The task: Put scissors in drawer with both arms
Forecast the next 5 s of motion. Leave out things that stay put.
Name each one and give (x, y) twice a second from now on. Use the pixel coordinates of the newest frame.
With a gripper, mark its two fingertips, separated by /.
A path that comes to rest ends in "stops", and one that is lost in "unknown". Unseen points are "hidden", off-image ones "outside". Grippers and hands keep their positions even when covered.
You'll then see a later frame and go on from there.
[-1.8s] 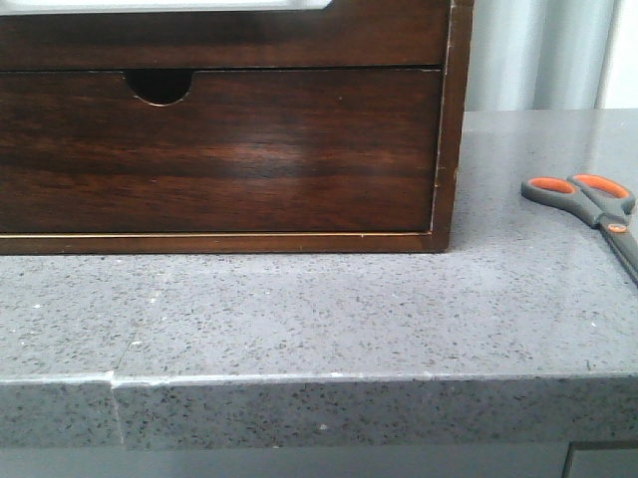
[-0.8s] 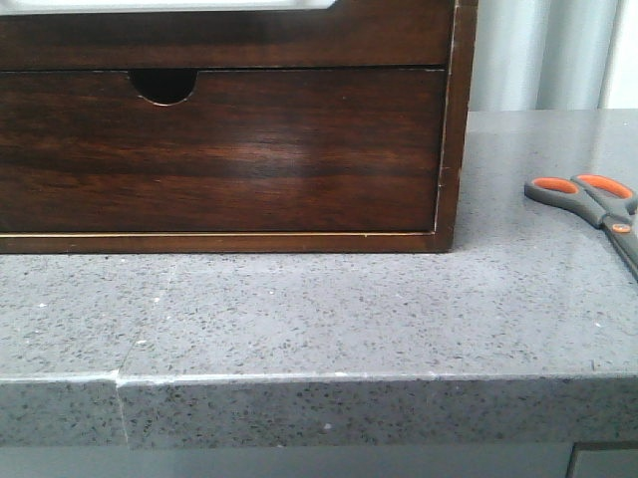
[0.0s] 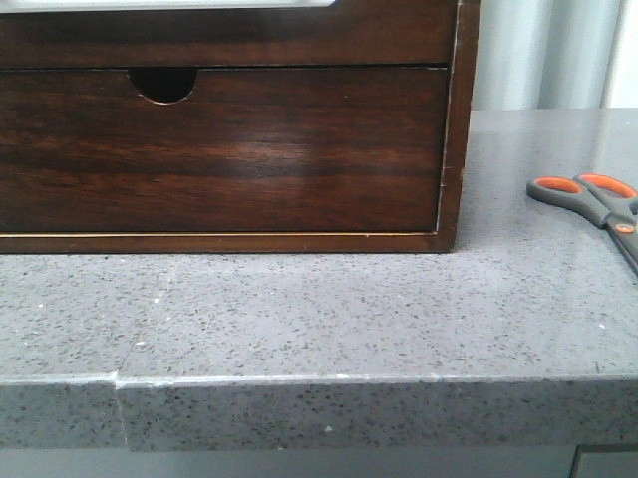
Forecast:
gray and orange scissors: (602, 211) (608, 211) (613, 211) (613, 211) (608, 211) (606, 211) (617, 211) (636, 210) stops
wooden drawer with white handle: (205, 21) (213, 21) (219, 21) (220, 18) (221, 16) (230, 19) (244, 25) (286, 23) (293, 42) (292, 52) (285, 52)

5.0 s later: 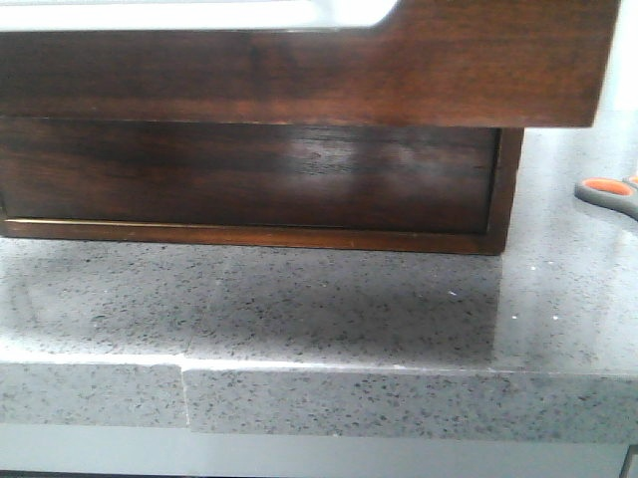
wooden drawer with white handle: (285, 52) (283, 52) (282, 52) (280, 52) (286, 52) (277, 53) (280, 52) (284, 52) (284, 53) (280, 54) (272, 54)
right gripper: outside outside (627, 206)/(636, 206) (628, 220)/(636, 220) outside outside outside outside outside outside outside

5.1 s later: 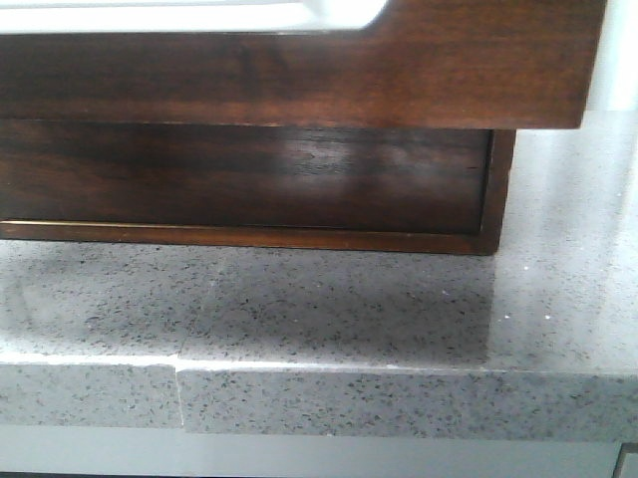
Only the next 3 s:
wooden drawer with white handle: (274, 54) (276, 54) (283, 54) (286, 54) (283, 53) (277, 54) (251, 56)

